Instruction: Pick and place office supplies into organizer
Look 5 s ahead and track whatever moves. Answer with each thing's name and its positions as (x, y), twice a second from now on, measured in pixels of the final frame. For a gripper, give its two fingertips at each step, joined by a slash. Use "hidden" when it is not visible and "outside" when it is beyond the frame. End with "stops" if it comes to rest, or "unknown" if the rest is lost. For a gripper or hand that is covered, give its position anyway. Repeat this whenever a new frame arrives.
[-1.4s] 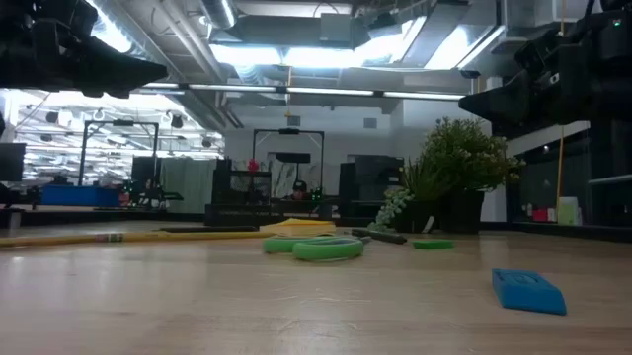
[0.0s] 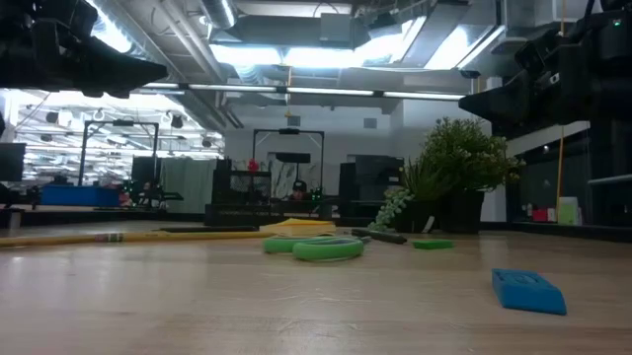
robot's right gripper: (459, 103)/(458, 103) (459, 103)/(458, 103) (459, 103)/(458, 104) (459, 103)/(458, 103) (459, 103)/(458, 104) (459, 103)/(458, 104) (459, 102)/(458, 103) (459, 102)/(458, 103) (459, 98)/(458, 99) (459, 99)/(458, 99) (454, 86)/(454, 86)

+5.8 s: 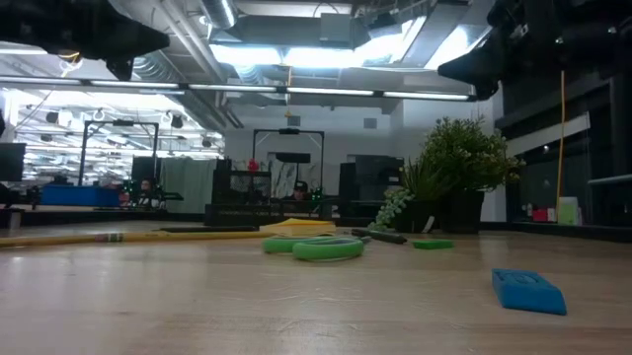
robot's left gripper: (169, 44)/(169, 43) (176, 68)/(176, 68) (193, 44)/(193, 44) (188, 36)/(188, 36) (189, 43)/(189, 43) (191, 45)/(191, 45) (187, 57)/(187, 57) stops
robot's right gripper: (438, 72)/(438, 72) (448, 60)/(448, 60) (446, 28)/(446, 28) (435, 47)/(434, 47) (426, 64)/(426, 64) (417, 100)/(417, 101) (434, 161)/(419, 161) (456, 241)/(434, 234) (453, 253)/(431, 246) (445, 251)/(437, 249) (441, 250)/(440, 250)

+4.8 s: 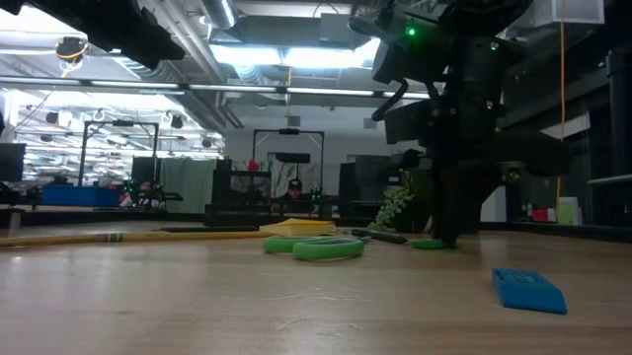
green eraser: (433, 244) (433, 244) (421, 236) (405, 211) (414, 221) (430, 242) (436, 248) stops
robot's left gripper: (183, 56)/(183, 56) (183, 56)/(183, 56) (183, 56)/(183, 56) (183, 56)/(183, 56) (184, 56)/(184, 56) (184, 56)/(184, 56) (184, 56)/(184, 56) (178, 68)/(178, 68) stops
robot's right gripper: (443, 250)/(439, 249) (441, 250)/(440, 250) (428, 238)/(428, 238) (414, 204)/(414, 204) (390, 164)/(390, 164) (402, 166)/(401, 166) (414, 166)/(414, 170) (424, 161)/(435, 170) (420, 199)/(438, 207) (417, 224)/(436, 231) (421, 255)/(443, 257)

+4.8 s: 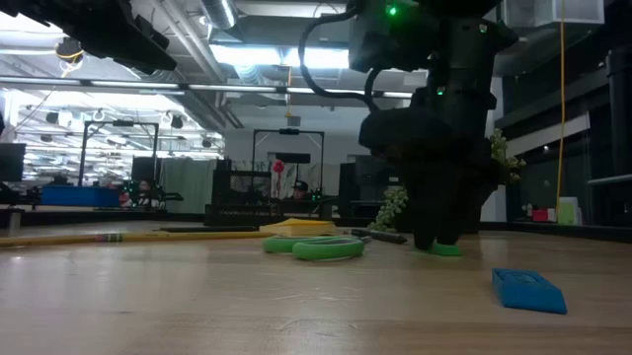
green eraser: (436, 248) (436, 248) (437, 248) (438, 248) (435, 247) (431, 246) (428, 246) (416, 233) (360, 168) (322, 128) (300, 122)
robot's right gripper: (423, 255)/(444, 257) (422, 256)/(444, 258) (432, 261)/(452, 259) (444, 265)/(455, 261) (442, 265)/(451, 261) (425, 249)/(430, 248) (426, 248)/(431, 246) (414, 237)/(420, 237) (359, 165)/(365, 167) (319, 122)/(324, 126) (296, 119)/(301, 124)

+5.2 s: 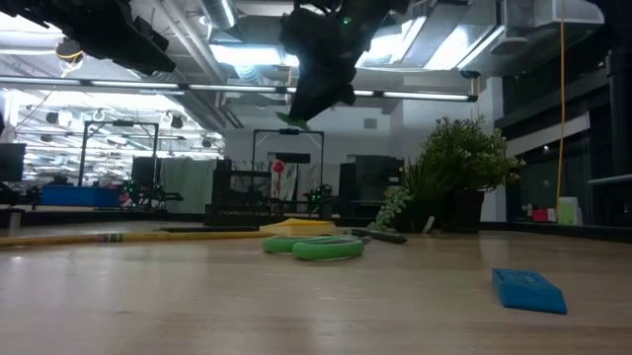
green eraser: (292, 121) (274, 106) (267, 101) (263, 105) (254, 133) (248, 156) (243, 177) (246, 190) (248, 203) (249, 210) (248, 214)
robot's right gripper: (291, 119)/(295, 123) (272, 106)/(276, 111) (263, 97)/(266, 101) (257, 98)/(260, 102) (250, 129)/(252, 132) (246, 159)/(248, 161) (241, 178)/(243, 178) (247, 196)/(249, 196) (250, 204)/(252, 203) stops

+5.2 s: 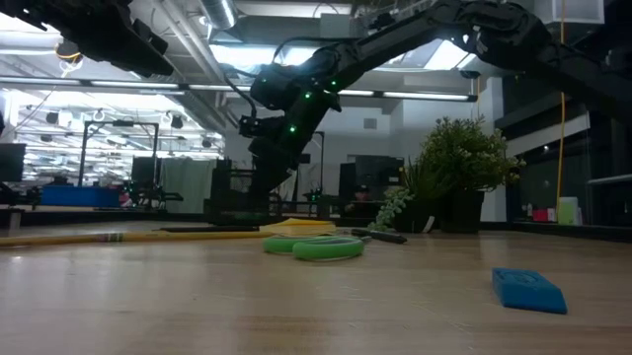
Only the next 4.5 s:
robot's left gripper: (171, 72)/(171, 72) (170, 75)/(170, 75) (170, 75)/(170, 75) (170, 75)/(170, 75) (167, 79)/(167, 79) (158, 93)/(158, 93) (147, 82)/(147, 82) (160, 51)/(160, 50) (176, 72)/(176, 72) (134, 62)/(134, 62)
robot's right gripper: (249, 202)/(254, 201) (243, 203)/(248, 202) (241, 202)/(241, 202) (231, 170)/(231, 170) (256, 142)/(256, 142) (254, 135)/(254, 135) (247, 140)/(247, 140) (305, 91)/(305, 91) (368, 91)/(368, 92) (372, 99)/(372, 99)

